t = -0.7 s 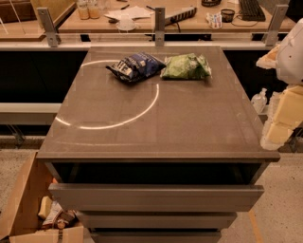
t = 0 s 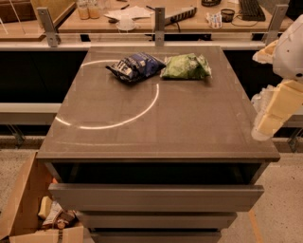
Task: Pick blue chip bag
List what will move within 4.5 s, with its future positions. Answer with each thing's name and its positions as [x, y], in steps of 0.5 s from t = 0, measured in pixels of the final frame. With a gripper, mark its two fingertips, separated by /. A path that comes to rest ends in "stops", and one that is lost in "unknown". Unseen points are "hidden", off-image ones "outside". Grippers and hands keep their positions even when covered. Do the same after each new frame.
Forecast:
blue chip bag: [136, 67] [136, 67] [136, 67] [136, 67] [136, 67] [135, 67] [130, 66] [125, 65] [137, 59] [150, 54]
robot gripper: [258, 136]/[255, 57] [224, 107]/[225, 57] [190, 78]/[194, 56] [162, 59]/[170, 55] [150, 65]/[159, 59] [142, 72]/[152, 64] [142, 72]/[148, 67] [142, 72]/[145, 69] [155, 61]/[156, 58] [168, 49]/[168, 46]

